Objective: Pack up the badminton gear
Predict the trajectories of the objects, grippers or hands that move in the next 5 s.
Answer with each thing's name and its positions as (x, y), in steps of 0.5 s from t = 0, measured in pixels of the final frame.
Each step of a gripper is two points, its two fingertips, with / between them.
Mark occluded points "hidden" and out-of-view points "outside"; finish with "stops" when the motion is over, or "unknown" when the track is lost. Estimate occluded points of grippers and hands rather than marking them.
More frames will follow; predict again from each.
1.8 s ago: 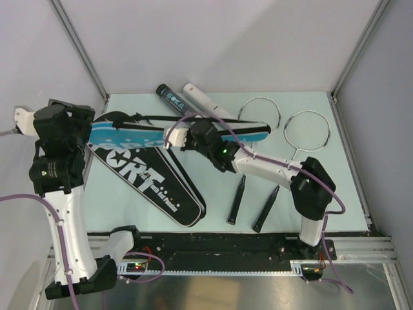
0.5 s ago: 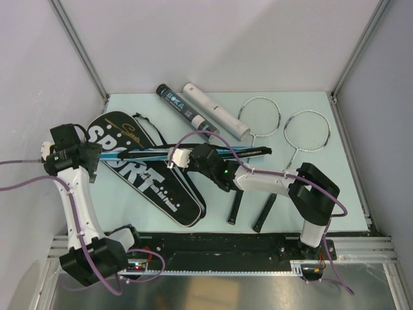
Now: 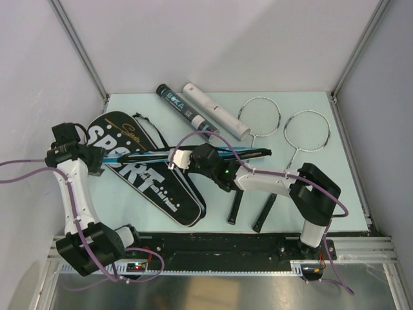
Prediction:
blue racket bag: (183, 156) (186, 158) (188, 159) (190, 160) (192, 161) stops
robot's left gripper: (103, 168)/(105, 157) (109, 162)/(109, 162) (113, 165)/(113, 165) (116, 165)/(116, 165) (118, 167)/(118, 167) (118, 167)/(118, 167) stops
robot's right gripper: (192, 157)/(192, 156) (190, 163)/(192, 157) (161, 175)/(169, 166) (144, 180)/(151, 176) (133, 172)/(140, 169) (130, 170)/(136, 168) (130, 172)/(136, 170) (135, 180)/(141, 177) (136, 183)/(143, 180) (132, 178)/(139, 175) (133, 174)/(139, 172)

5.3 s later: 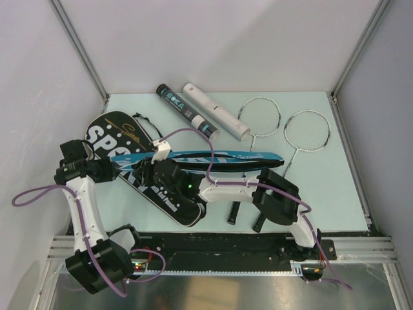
blue racket bag: (194, 162) (195, 162) (196, 162) (194, 162) (195, 165) (193, 165) (192, 165) (188, 165) (187, 157) (200, 141) (216, 132)
robot's left gripper: (121, 168)/(121, 168) (122, 169)/(122, 169) (123, 171)/(123, 171) (118, 168)/(118, 168) (118, 173)/(118, 173) (113, 172)/(113, 172) (112, 172)/(112, 172) (112, 175)/(111, 168) (90, 166)/(93, 143) (101, 178)/(109, 159) (135, 176)/(146, 162)
robot's right gripper: (134, 172)/(139, 171) (138, 172)/(138, 172) (174, 174)/(174, 174) (244, 169)/(244, 169) (286, 171)/(286, 171) (276, 158)/(286, 162) (223, 183)/(232, 165) (210, 167)/(210, 165) (219, 155)/(219, 155) (227, 150)/(227, 150) (232, 148)/(232, 148)

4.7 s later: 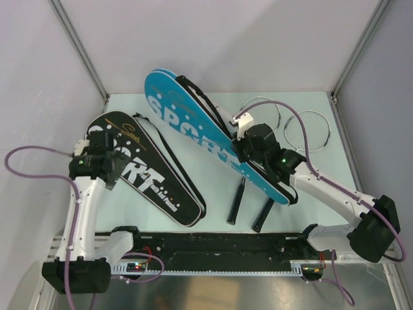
blue racket bag: (212, 132) (217, 132) (218, 130) (220, 126) (213, 133) (202, 140) (187, 144) (166, 147) (149, 148) (144, 151) (143, 152)
black racket bag: (145, 166) (145, 166) (145, 166) (145, 166) (141, 168) (132, 169) (124, 172) (121, 177) (122, 180) stops
robot's left gripper: (115, 180)/(125, 164) (148, 176)/(160, 164) (162, 173)/(173, 163) (166, 174)/(172, 169) (165, 174)/(165, 174) (145, 170)/(145, 170) (119, 167)/(119, 167) (108, 165)/(108, 165) (118, 168)/(118, 168) stops
robot's right gripper: (233, 147)/(233, 147) (233, 149)/(233, 149) (236, 148)/(236, 148) (240, 146)/(240, 146) (234, 150)/(234, 150) (213, 154)/(213, 154) (196, 153)/(196, 153) (172, 153)/(172, 153) (158, 150)/(158, 150) (156, 154)/(156, 154) (161, 151)/(172, 152)

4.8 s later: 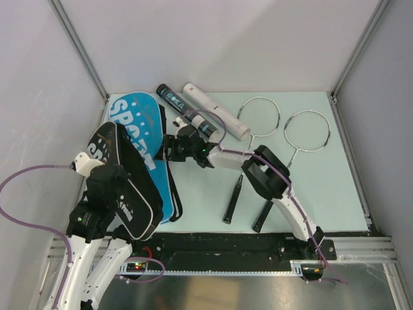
black racket bag: (124, 180) (124, 180) (126, 180) (130, 177) (147, 154) (157, 155) (164, 158) (165, 160) (165, 160) (166, 165) (165, 169)
robot's left gripper: (119, 165)/(119, 165) (121, 166)/(121, 166) (124, 168)/(124, 168) (127, 168)/(127, 168) (137, 151)/(137, 151) (154, 164)/(154, 164) (151, 166)/(161, 163) (160, 161)/(170, 159) (165, 159)/(165, 159) (159, 166)/(159, 166) (157, 169)/(157, 169)
robot's right gripper: (155, 158)/(167, 158) (147, 158)/(156, 158) (145, 188)/(153, 190) (147, 193)/(147, 193) (159, 163)/(159, 163) (177, 175)/(177, 175) (173, 178)/(173, 178) (175, 179)/(175, 179) (176, 181)/(177, 180) (193, 170)/(199, 169) (240, 167)/(250, 171)

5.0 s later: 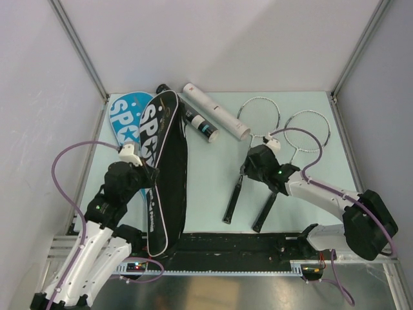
black racket bag: (165, 170) (165, 172) (165, 172) (165, 172) (165, 172) (164, 172) (164, 169) (163, 169) (162, 172) (161, 175) (155, 176)
white badminton racket: (291, 163) (291, 163) (291, 163) (299, 165) (286, 144) (255, 139) (231, 167) (212, 181) (194, 178) (178, 173) (167, 170)
robot's left gripper: (157, 169)/(157, 169) (157, 170)/(157, 170) (158, 171)/(158, 171) (157, 171)/(157, 171) (156, 170)/(156, 170) (158, 169)/(158, 169) (159, 162)/(159, 162) (161, 161)/(161, 161) (166, 168)/(166, 168) (171, 172)/(171, 172) (167, 173)/(167, 173)
robot's right gripper: (242, 168)/(252, 172) (269, 178)/(280, 188) (269, 190)/(281, 200) (276, 196)/(277, 196) (282, 177)/(284, 178) (257, 184)/(261, 184) (249, 209)/(253, 207) (238, 218)/(242, 216) (219, 206)/(223, 204) (191, 194)/(194, 192) (179, 189)/(183, 188)

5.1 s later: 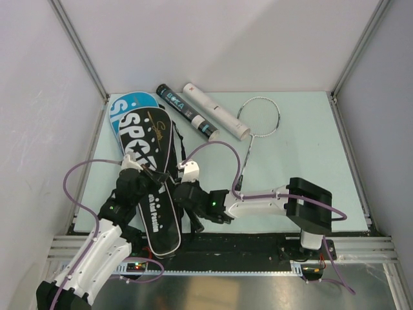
black racket bag: (154, 176) (154, 178) (154, 178) (153, 177) (152, 176) (152, 176) (157, 170) (156, 167) stops
white badminton racket: (164, 169) (166, 170) (166, 170) (164, 170) (161, 169) (159, 169) (163, 164) (162, 161) stops
robot's left gripper: (167, 175)/(167, 175) (167, 179)/(167, 179) (167, 180)/(167, 180) (167, 182)/(167, 182) (166, 180)/(166, 180) (166, 181)/(166, 181) (164, 184)/(169, 179) (164, 194)/(174, 190) (159, 192)/(168, 189) (163, 189)/(163, 189) (166, 186)/(166, 186)
robot's right gripper: (177, 191)/(182, 190) (183, 200)/(192, 196) (188, 209)/(195, 204) (186, 209)/(186, 209) (178, 207)/(179, 207) (175, 207)/(176, 207) (173, 200)/(175, 201) (172, 196)/(174, 197) stops

